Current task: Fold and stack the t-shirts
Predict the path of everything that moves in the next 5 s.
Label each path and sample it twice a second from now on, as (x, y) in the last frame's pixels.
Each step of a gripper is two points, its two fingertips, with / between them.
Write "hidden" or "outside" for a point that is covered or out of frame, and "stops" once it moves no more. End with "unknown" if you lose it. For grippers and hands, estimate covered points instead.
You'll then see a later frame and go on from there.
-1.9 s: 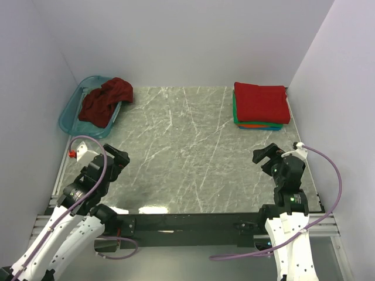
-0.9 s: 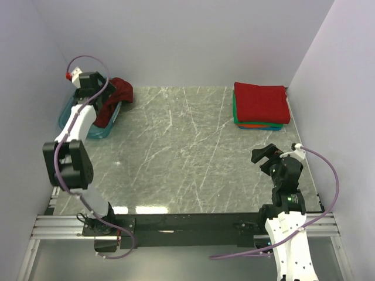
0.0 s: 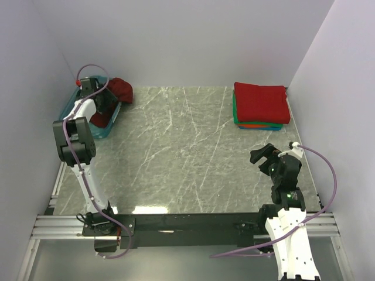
dark red t-shirt: (105, 101) (105, 101) (99, 94) (132, 96) (190, 133) (192, 151) (183, 155) stops
robot's left gripper: (109, 108)/(117, 100) (109, 98)/(110, 97) (83, 62)/(84, 61) (138, 44)/(140, 44) (200, 94)/(201, 94) (157, 137)/(173, 133) (129, 153)/(145, 142) (122, 169)/(135, 155) (123, 170)/(135, 157) (124, 170)/(136, 156) (128, 170)/(141, 158)
robot's right gripper: (252, 151)/(267, 161) (252, 152)/(267, 162) (252, 151)/(267, 161) (254, 150)/(269, 160) (254, 151)/(269, 161) (249, 152)/(264, 161) (209, 169)/(225, 165) (168, 181)/(182, 168) (165, 178)/(177, 167) (171, 173)/(174, 171) (169, 162)/(170, 162)

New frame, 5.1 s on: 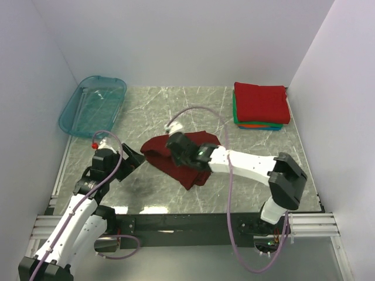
dark red t-shirt: (183, 156) (186, 156) (186, 156) (187, 156) (188, 156) (191, 153) (186, 139) (176, 126) (171, 153) (181, 171) (182, 172)
robot's left gripper: (132, 169)/(145, 158) (162, 183)/(175, 179) (182, 183)/(195, 181) (187, 183)/(195, 182) (187, 180)/(187, 180) (162, 153)/(162, 153) (119, 104)/(119, 104) (61, 81)/(61, 81) (49, 73)/(49, 73) (119, 110)/(136, 101) (128, 120)/(144, 110)
robot's right gripper: (177, 155)/(177, 155) (208, 147)/(209, 147) (209, 153)/(210, 153) (212, 152)/(213, 152) (213, 152)/(214, 152) (223, 142)/(224, 142) (249, 106)/(250, 106) (293, 110)/(294, 109) (289, 127)/(289, 127) (250, 135)/(258, 138) (242, 136)/(257, 141)

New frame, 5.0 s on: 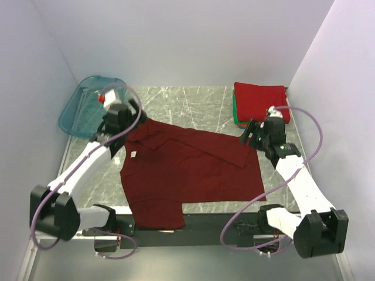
dark red t-shirt: (182, 172) (182, 172) (182, 172) (182, 172) (182, 172) (182, 172) (182, 172) (182, 172) (182, 171) (183, 168) (187, 160)
robot's left gripper: (128, 124)/(145, 114) (130, 158)/(145, 147) (133, 143)/(141, 136) (136, 142)/(143, 137) (139, 140)/(141, 139) (140, 131)/(140, 131) (140, 128)/(140, 128) (140, 128)/(140, 128) (140, 128)/(140, 128) (143, 111)/(143, 111) (142, 97)/(157, 88)
robot's right gripper: (241, 138)/(256, 144) (235, 159)/(249, 164) (234, 160)/(248, 165) (234, 161)/(248, 167) (234, 161)/(248, 167) (234, 161)/(248, 167) (235, 162)/(246, 167) (236, 162)/(243, 166) (239, 164)/(239, 164) (243, 138)/(243, 138) (251, 106)/(263, 115)

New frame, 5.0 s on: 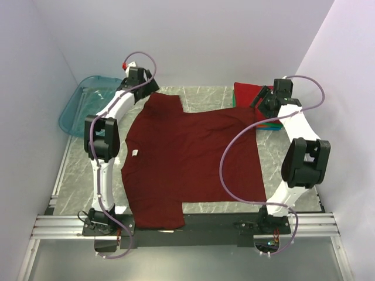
dark red t-shirt: (187, 159) (187, 159) (187, 159) (187, 159) (188, 155) (189, 150) stops
robot's left gripper: (142, 97)/(157, 88) (136, 119)/(152, 110) (138, 166)/(153, 157) (145, 172)/(159, 162) (147, 157)/(161, 147) (145, 153)/(160, 144) (142, 198)/(158, 189) (139, 218)/(151, 211) (145, 218)/(148, 216) (150, 204)/(150, 204) (150, 199)/(150, 199)
robot's right gripper: (251, 106)/(263, 115) (245, 128)/(259, 136) (230, 158)/(245, 162) (221, 170)/(236, 174) (224, 157)/(239, 162) (225, 155)/(240, 159) (230, 153)/(246, 158) (231, 158)/(248, 163) (235, 159)/(251, 166) (245, 162)/(260, 174) (248, 173)/(260, 189)

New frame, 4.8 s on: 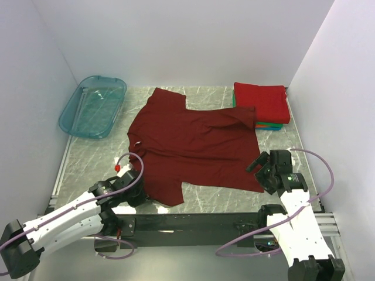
dark red t-shirt: (189, 148) (189, 148) (189, 148) (189, 149) (189, 151) (189, 153) (189, 150) (189, 145) (188, 140) (188, 138) (189, 137)
robot's left gripper: (150, 199)/(150, 199) (150, 198)/(150, 198) (150, 193)/(150, 193) (148, 190)/(148, 190) (144, 198)/(144, 198) (142, 199)/(142, 199) (150, 181)/(150, 181) (147, 154)/(147, 154) (147, 144)/(147, 144) (147, 137)/(147, 137) (149, 128)/(149, 128)
robot's right gripper: (247, 170)/(261, 185) (246, 184)/(256, 199) (250, 184)/(253, 189) (251, 186)/(251, 186) (253, 190)/(253, 191) (254, 190)/(254, 190) (252, 186)/(252, 186) (251, 169)/(252, 169) (251, 154)/(251, 155) (250, 147)/(250, 148) (249, 146)/(250, 146)

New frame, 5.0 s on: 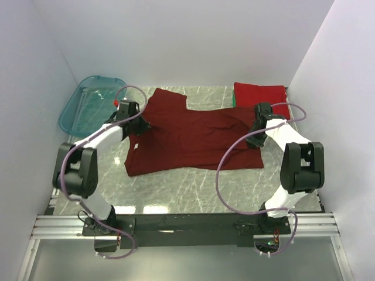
dark red t-shirt: (189, 137) (189, 135) (189, 135) (189, 135) (188, 137) (186, 147) (182, 158) stops
robot's left gripper: (150, 127)/(150, 127) (158, 116)/(158, 116) (153, 118)/(164, 115) (145, 126)/(160, 119) (149, 151)/(161, 142) (137, 172)/(150, 160) (131, 165)/(145, 153) (135, 165)/(147, 154) (135, 171)/(148, 160) stops
robot's right gripper: (249, 146)/(250, 146) (250, 147)/(252, 148) (246, 145)/(257, 150) (229, 143)/(244, 148) (220, 153)/(235, 158) (217, 170)/(233, 175) (204, 158)/(220, 160) (165, 157)/(176, 156) (166, 155)/(173, 155) (168, 158)/(173, 157) (170, 156)/(170, 156)

